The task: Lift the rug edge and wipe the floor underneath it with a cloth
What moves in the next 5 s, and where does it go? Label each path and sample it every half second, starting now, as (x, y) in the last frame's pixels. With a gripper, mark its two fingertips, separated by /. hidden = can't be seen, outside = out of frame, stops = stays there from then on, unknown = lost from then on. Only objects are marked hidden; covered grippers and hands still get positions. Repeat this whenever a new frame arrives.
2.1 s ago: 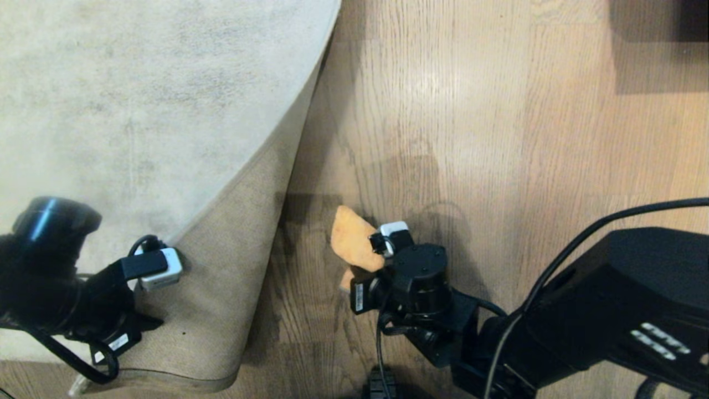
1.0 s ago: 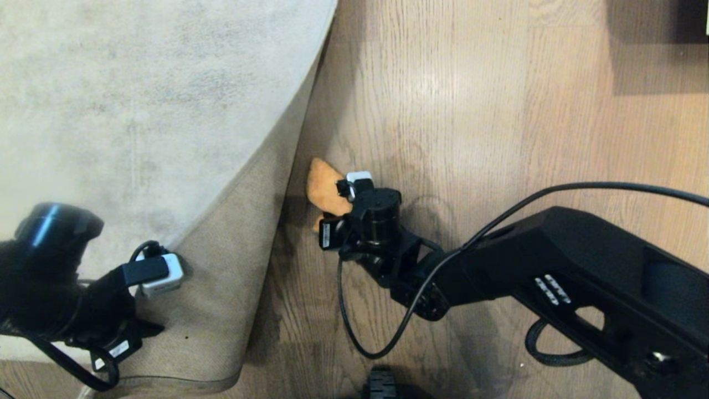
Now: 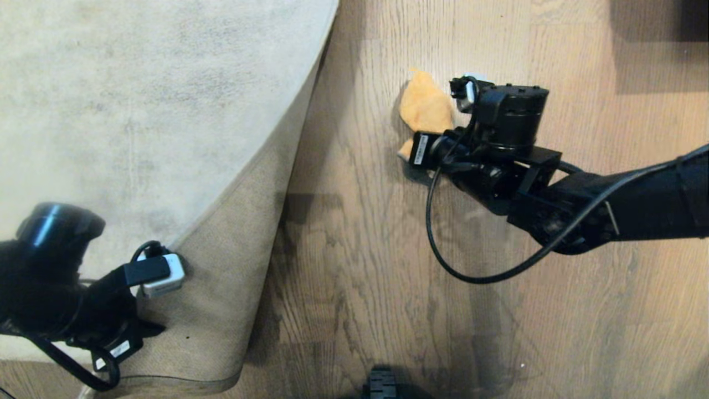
orange cloth: (425, 115) (498, 125) (576, 149) (656, 181) (689, 229) (699, 283) (698, 340) (701, 370) (703, 389) stops
robot's left gripper: (159, 346)/(160, 351) (160, 346)/(161, 351) (165, 339)/(166, 343) (167, 344)/(168, 349) (169, 344)/(170, 349) (171, 349)/(172, 354) (170, 352)/(171, 356) (171, 353)/(171, 358) (175, 348)/(176, 353) stops
robot's right gripper: (417, 131)/(425, 131) (484, 141)/(494, 141) (564, 167)/(575, 168) (651, 201)/(664, 202) (697, 258)/outside outside outside outside outside stops

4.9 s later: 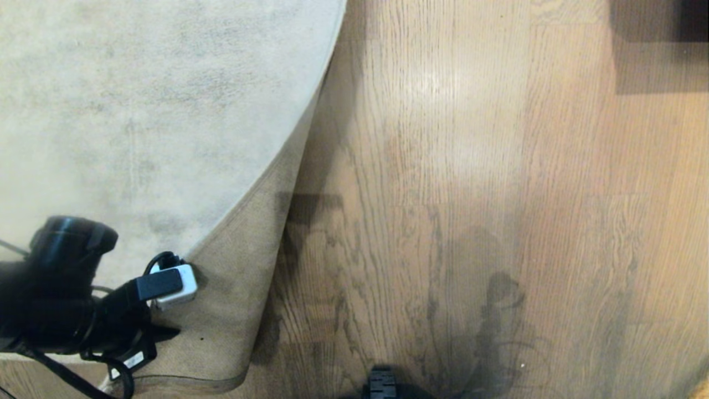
light grey rug: (147, 177) (150, 176) (152, 174) (157, 171) (167, 170) (171, 170) (173, 170) (176, 172) (188, 181) stops
robot's left gripper: (175, 348)/(176, 352) (174, 339)/(176, 344) (176, 338)/(178, 343) (175, 339)/(177, 344) (169, 322)/(183, 360) (165, 308)/(187, 359) (153, 307)/(180, 367) (144, 322)/(172, 389) (148, 343)/outside (152, 362)/outside (188, 354)/outside

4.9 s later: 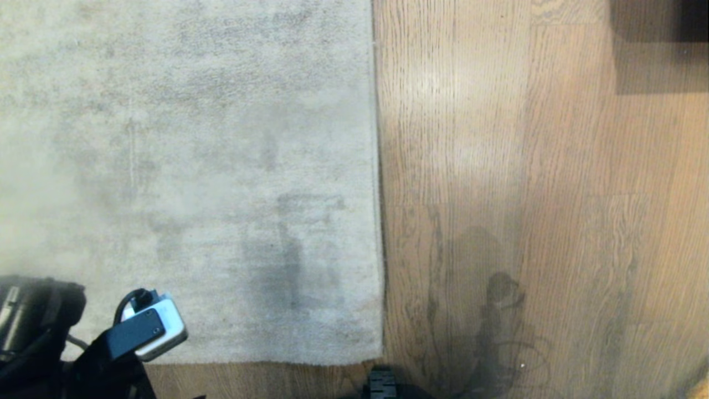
robot's left gripper: (178, 355)/outside (200, 360)/outside (228, 359)/(245, 396) (261, 381)/(262, 383) (290, 381)/(291, 382) outside outside outside (308, 397)/(309, 398) (326, 379)/(326, 380) (333, 369)/(333, 371)

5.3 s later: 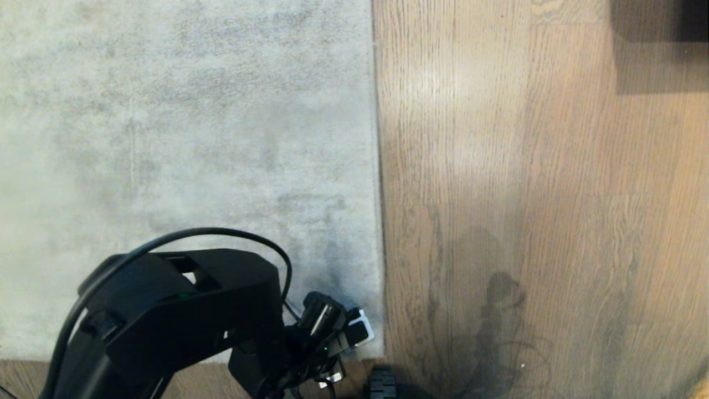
robot's left gripper: (336, 363)/(336, 365) (332, 359)/(332, 360) (313, 345)/(314, 346) (263, 331)/(264, 332) (169, 334)/(170, 335) (95, 383)/(97, 383) outside outside outside outside outside

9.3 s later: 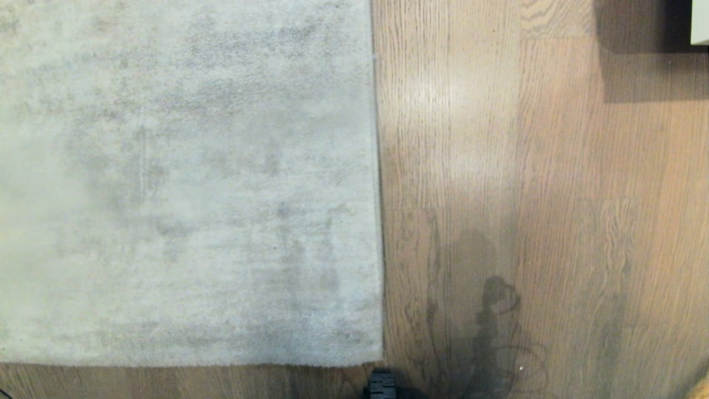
light grey rug: (189, 184) (189, 189) (188, 194) (187, 199) (187, 203) (190, 206) (194, 212) (199, 218) (203, 225) (207, 235) (211, 249)

